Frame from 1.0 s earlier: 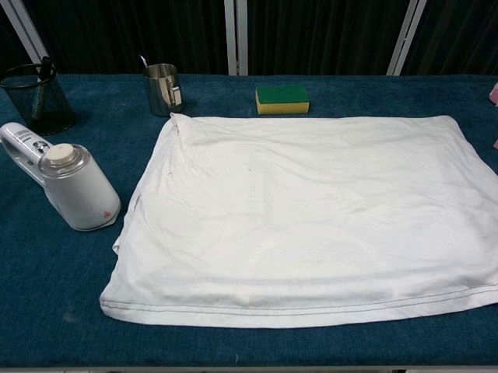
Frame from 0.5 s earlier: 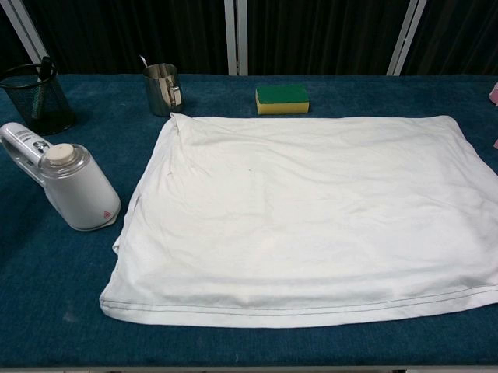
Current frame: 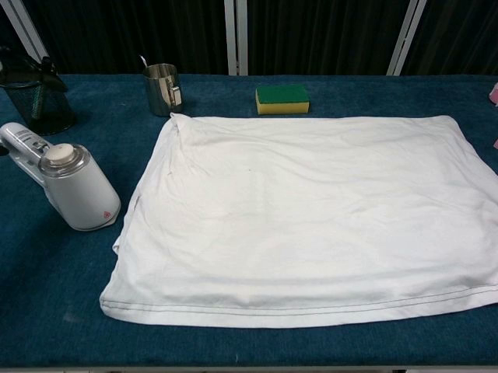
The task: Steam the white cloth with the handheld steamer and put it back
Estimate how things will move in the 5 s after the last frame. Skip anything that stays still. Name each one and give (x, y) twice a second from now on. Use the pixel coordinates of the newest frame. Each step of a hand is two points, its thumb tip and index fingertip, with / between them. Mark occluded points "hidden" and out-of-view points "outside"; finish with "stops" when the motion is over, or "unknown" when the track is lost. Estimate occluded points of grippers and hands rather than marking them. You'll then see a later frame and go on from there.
white handheld steamer: (67, 179) (69, 177) (73, 177) (73, 177) (73, 179) (70, 183) (73, 167) (102, 142) (193, 162) (218, 174) (169, 153)
left robot hand: (8, 152)/(66, 89) (41, 162)/(79, 134) (42, 176)/(76, 140) (37, 181)/(66, 152) (38, 191)/(54, 161) (38, 197)/(44, 170) (46, 188)/(42, 163) (77, 168)/(71, 146) (160, 168)/(172, 152) (189, 182)/(201, 165) (149, 170)/(156, 152)
right robot hand: outside outside outside outside outside outside outside (496, 189)/(485, 186) (489, 224)/(469, 221) (489, 224)/(466, 220) (492, 221)/(463, 215)

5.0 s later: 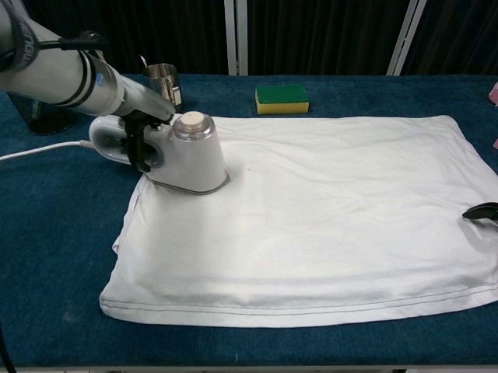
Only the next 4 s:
white handheld steamer: (169, 153) (176, 144) (216, 156) (189, 146) (129, 139) (84, 142) (69, 148) (70, 153) (70, 153)
left robot hand: (149, 170)/(156, 152) (156, 164)/(159, 146) (195, 172)/(200, 154) (172, 165)/(176, 147) (114, 161)/(117, 143) (64, 165)/(66, 147) (38, 173)/(55, 140) (24, 179)/(65, 124) outside
right robot hand: (492, 221)/(463, 215) (489, 219)/(458, 214) (490, 220)/(459, 215) (492, 218)/(461, 213) (494, 207)/(464, 202) outside outside outside outside

